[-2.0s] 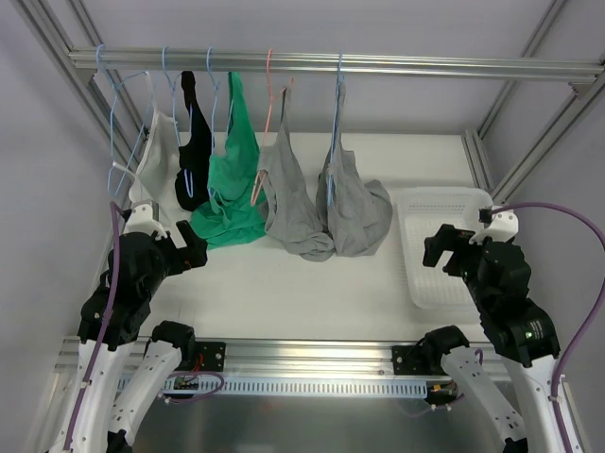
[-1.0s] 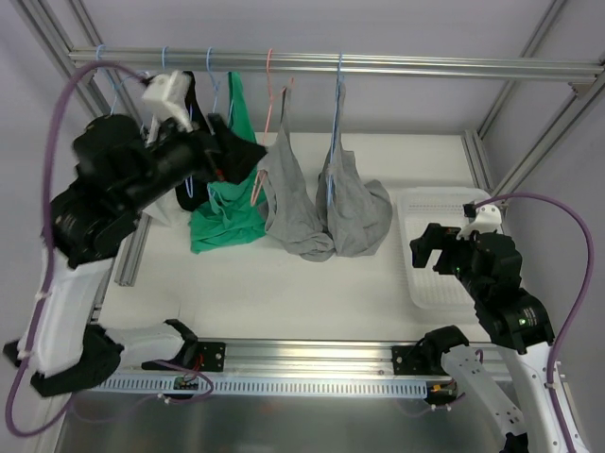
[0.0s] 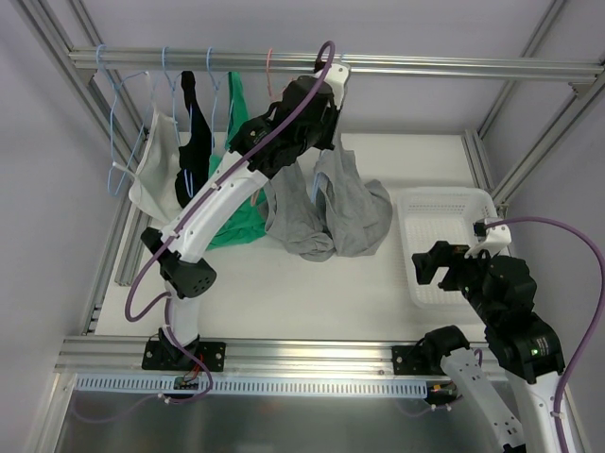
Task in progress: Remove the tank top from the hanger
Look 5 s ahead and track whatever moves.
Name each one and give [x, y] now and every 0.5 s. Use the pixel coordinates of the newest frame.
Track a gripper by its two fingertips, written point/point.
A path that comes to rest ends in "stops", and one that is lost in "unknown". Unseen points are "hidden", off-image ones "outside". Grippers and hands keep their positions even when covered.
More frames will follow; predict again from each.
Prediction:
grey tank top: [353, 200] [348, 197] [336, 196] [332, 224] [327, 238] [327, 239] [330, 242] [328, 248] [329, 251] [318, 262] [311, 270]
light blue hanger: [329, 129] [323, 124] [311, 129] [295, 193] [293, 228] [289, 233] [287, 244] [296, 240] [298, 229] [300, 202] [317, 154]
robot's left gripper: [330, 128]/[333, 129] [323, 121]/[323, 122] [316, 119]/[316, 119] [295, 194]/[295, 194] [296, 233]/[297, 233] [289, 234]/[290, 235] [267, 260]/[267, 260] [278, 256]/[279, 256] [279, 264]/[280, 265] [273, 251]/[274, 252] [298, 190]/[298, 191]
robot's right gripper: [415, 255]/[451, 255] [413, 256]/[448, 256] [409, 254]/[444, 254] [371, 231]/[395, 222] [337, 219]/[351, 211] [354, 210]/[354, 210] [399, 189]/[399, 189] [393, 187]/[393, 187] [389, 184]/[389, 184] [371, 206]/[371, 206] [324, 266]/[324, 266]

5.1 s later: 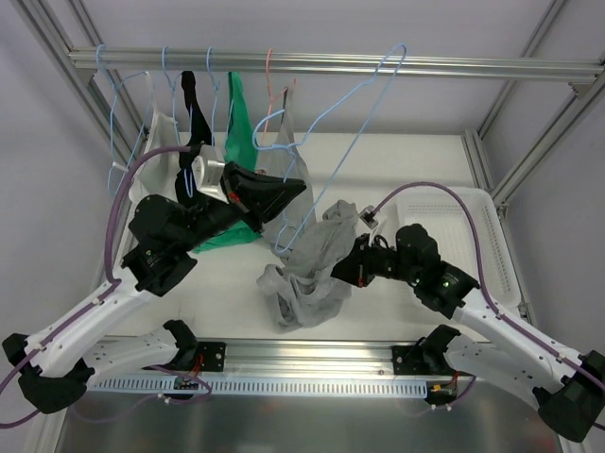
grey tank top: [311, 271] [309, 274] [309, 274] [309, 274] [309, 274] [309, 274] [309, 274] [309, 274] [310, 274] [316, 277] [346, 251]
light blue hanger: [321, 144] [290, 119] [293, 171] [314, 140] [328, 121] [330, 123] [326, 123] [320, 127] stops
robot's left gripper: [303, 181]/[303, 182] [279, 154]/[279, 155] [287, 186]/[288, 187] [317, 128]/[318, 129] [334, 120]/[335, 120] [333, 122]/[334, 122] [331, 125]/[331, 125] [290, 149]/[327, 148] [234, 204]/[267, 208] [196, 239]/[231, 244] [185, 246]/[221, 248]
robot's right gripper: [328, 270]/[328, 270] [339, 273]/[341, 273] [324, 275]/[350, 267] [329, 272]/[355, 264] [338, 274]/[364, 265] [339, 276]/[365, 268] [339, 278]/[365, 270] [325, 291]/[351, 279] [310, 285]/[338, 273] [330, 285]/[332, 285] [351, 251]/[353, 250]

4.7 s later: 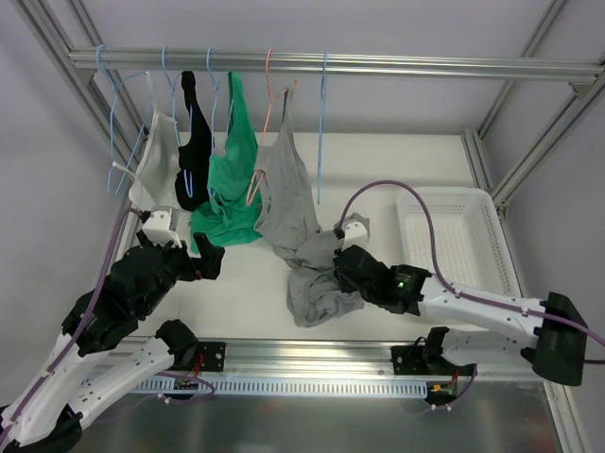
grey tank top: [326, 276] [363, 230] [440, 217] [444, 243] stops
grey tank top: [287, 201] [289, 203] [289, 203] [289, 203] [289, 203] [289, 203] [288, 201] [287, 198] [283, 200] [279, 227] [278, 251]
pink hanger: [269, 129] [269, 129] [269, 129] [269, 129] [269, 129] [269, 129] [265, 127] [260, 124] [253, 138] [250, 201] [252, 267]
robot's left gripper: [186, 244]/[223, 247] [182, 246]/[219, 248] [177, 247]/[214, 248] [177, 247]/[213, 248] [178, 221]/[216, 222] [224, 143]/[267, 150] [254, 118]/[274, 122] [267, 118]/[268, 118] [255, 113]/[256, 113] [245, 191]/[246, 191] [262, 272]/[262, 272]
robot's right gripper: [338, 271]/[340, 271] [378, 219]/[380, 218] [468, 197]/[470, 198] [434, 218]/[459, 230] [446, 198]/[480, 214] [401, 222]/[426, 225] [396, 233]/[419, 230] [395, 234]/[417, 231] [393, 235]/[415, 232] [362, 243]/[376, 231] [305, 265]/[324, 252]

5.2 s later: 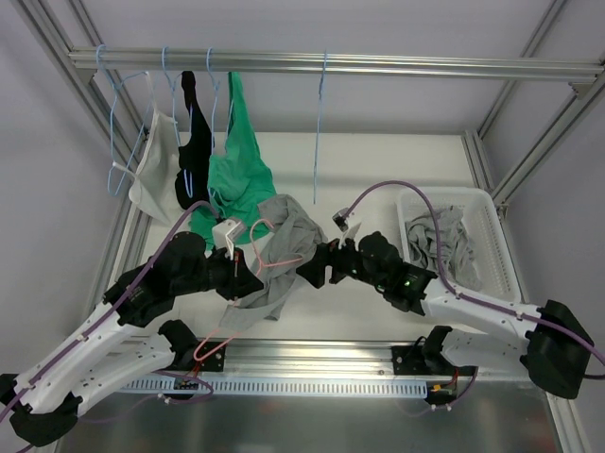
grey tank top: [278, 257] [280, 257] [293, 256] [295, 251] [298, 262] [314, 273] [316, 268] stops
pink hanger: [253, 288] [256, 288] [259, 290] [277, 262] [280, 194] [206, 157] [215, 177] [244, 188] [270, 158] [287, 125] [301, 121]
robot's left gripper: [263, 283]/[263, 284] [266, 283]/[267, 283] [270, 290]/[271, 290] [268, 268]/[268, 268] [284, 215]/[285, 215] [174, 185]/[174, 185] [220, 187]/[220, 187] [244, 196]/[245, 196] [292, 138]/[293, 138] [296, 115]/[297, 115] [310, 109]/[311, 109]
robot's right gripper: [297, 269]/[315, 257] [302, 259]/[302, 259] [358, 229]/[358, 229] [342, 244]/[342, 244] [346, 263]/[347, 263] [386, 255]/[386, 255] [340, 243]/[342, 242] [335, 247]/[361, 235] [350, 255]/[376, 243] [358, 259]/[384, 247] [357, 260]/[384, 248]

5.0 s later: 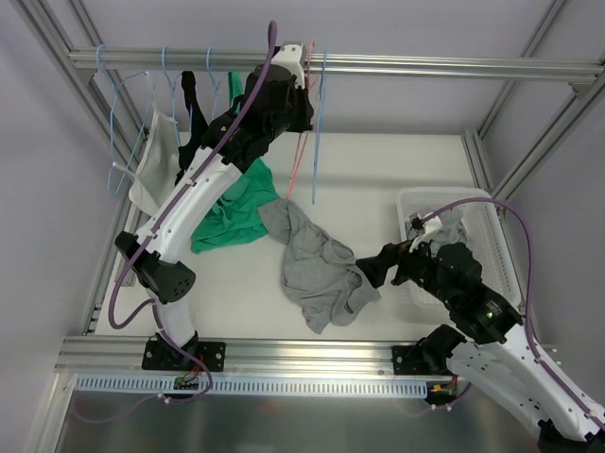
grey tank top: [319, 267] [319, 267] [319, 267] [319, 267] [326, 261] [350, 242] [414, 219] [465, 229] [453, 247] stops
pink hanger: [302, 121] [311, 125] stops
robot's left gripper: [312, 111]/[313, 111] [317, 120]/[322, 120] [246, 135]/[286, 135] [203, 201]/[241, 199] [186, 234]/[224, 236] [178, 237]/[218, 238] [178, 238]/[217, 239] [177, 238]/[216, 239] [173, 239]/[212, 239] [169, 240]/[208, 239] [167, 202]/[209, 201]
robot's right gripper: [358, 260]/[384, 248] [356, 262]/[382, 251] [334, 265]/[360, 255] [303, 266]/[329, 254] [324, 267]/[325, 266] [353, 230]/[354, 230] [431, 192]/[432, 192] [484, 202]/[485, 202] [460, 227]/[462, 228] [458, 213]/[482, 228] [454, 189]/[486, 204]

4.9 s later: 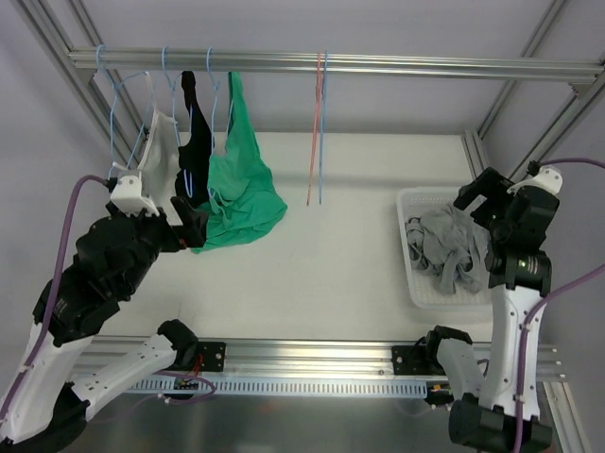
green tank top: [237, 189] [237, 189] [237, 189] [237, 189] [238, 190] [243, 202] [244, 235] [248, 256] [250, 260] [253, 258] [258, 255]
light blue hanger: [217, 130] [217, 130] [217, 130] [218, 128] [216, 126] [218, 160] [239, 226] [252, 271] [256, 283] stops
robot's left gripper: [166, 213]/[207, 212] [183, 124]/[229, 126] [208, 119]/[222, 120] [217, 119]/[217, 119] [211, 113]/[212, 113] [214, 157]/[215, 157] [230, 231]/[230, 231] [246, 285]/[247, 286] [250, 289]/[251, 289] [252, 293]/[252, 293] [255, 294]/[255, 294]
robot's right gripper: [464, 189]/[497, 208] [416, 209]/[442, 215] [410, 214]/[436, 216] [410, 215]/[436, 216] [410, 215]/[436, 216] [394, 220]/[414, 213] [345, 249]/[359, 234] [313, 271]/[330, 257] [298, 264]/[312, 252] [307, 250]/[307, 250] [343, 228]/[343, 228]

